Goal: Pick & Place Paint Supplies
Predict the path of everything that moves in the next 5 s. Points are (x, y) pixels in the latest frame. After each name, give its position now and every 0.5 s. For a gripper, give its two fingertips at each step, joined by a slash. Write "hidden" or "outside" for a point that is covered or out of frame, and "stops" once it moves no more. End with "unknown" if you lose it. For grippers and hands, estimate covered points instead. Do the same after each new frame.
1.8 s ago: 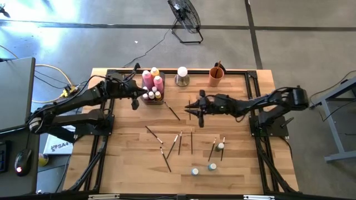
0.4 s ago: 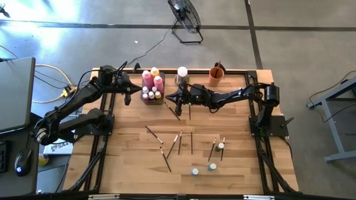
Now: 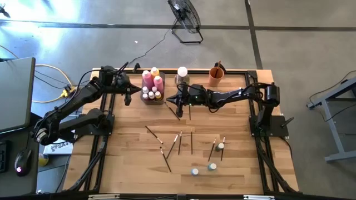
robot's left gripper: (141, 89)/(141, 89) (141, 89)/(141, 89) (144, 84)/(144, 84) (153, 82)/(153, 83) (155, 79)/(156, 83) (158, 77)/(160, 81) (159, 76)/(160, 80) (160, 85)/(161, 88) (161, 88)/(161, 88) (159, 89)/(159, 89) (162, 91)/(162, 91)
robot's right gripper: (167, 100)/(167, 100) (177, 104)/(177, 104) (196, 105)/(196, 105) (201, 111)/(201, 111) (204, 114)/(204, 114) stops

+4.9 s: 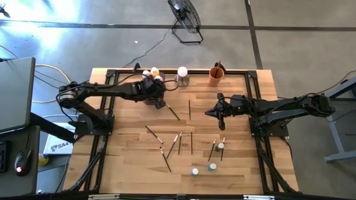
robot's left gripper: (162, 90)/(162, 90) (158, 87)/(158, 87) (160, 86)/(160, 86) (160, 83)/(160, 83) (162, 87)/(162, 87) (161, 84)/(161, 84) (164, 84)/(164, 84) (170, 78)/(170, 78) (168, 104)/(168, 104) (172, 131)/(172, 131) (178, 142)/(178, 142)

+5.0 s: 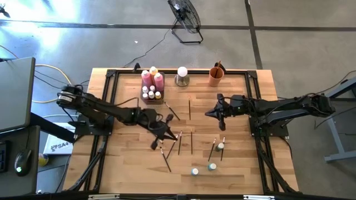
robot's left gripper: (178, 142)/(178, 142) (188, 149)/(187, 150) (192, 155)/(187, 163) (194, 160)/(188, 169) (199, 164)/(193, 173) (198, 165)/(192, 173) (198, 165)/(192, 173) (198, 165)/(192, 173) (198, 166)/(192, 174) (199, 170)/(192, 177) (200, 172)/(193, 179)

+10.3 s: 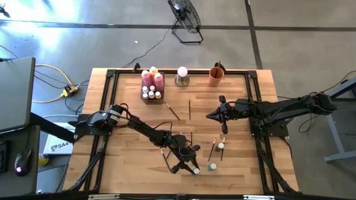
small blue paint bottle: (195, 171) (195, 166) (194, 160) (183, 151) (167, 127) (145, 91) (145, 83) (146, 77) (146, 80) (147, 82) (147, 84)
robot's left gripper: (199, 171)/(195, 175) (199, 171)/(196, 174) (198, 164)/(194, 167) (186, 148)/(184, 152) (172, 125)/(171, 130) (146, 86)/(148, 89) (144, 79)/(148, 82) (147, 74)/(150, 76) (147, 77)/(150, 78) (146, 79)/(150, 81) (146, 80)/(151, 81)

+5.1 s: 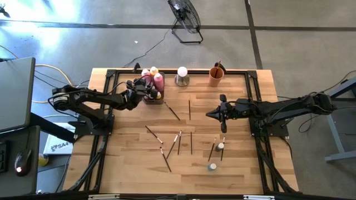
robot's left gripper: (146, 80)/(151, 81) (151, 74)/(156, 76) (163, 91)/(165, 95) (167, 117)/(168, 123) (167, 124)/(167, 130) stops
robot's right gripper: (206, 115)/(206, 114) (206, 115)/(206, 115) (206, 115)/(206, 115) (206, 116)/(206, 116) (207, 121)/(207, 121) (212, 124)/(212, 124) (225, 135)/(225, 135) (229, 147)/(229, 147) (230, 150)/(230, 150) (226, 151)/(226, 151) (224, 152)/(224, 152)

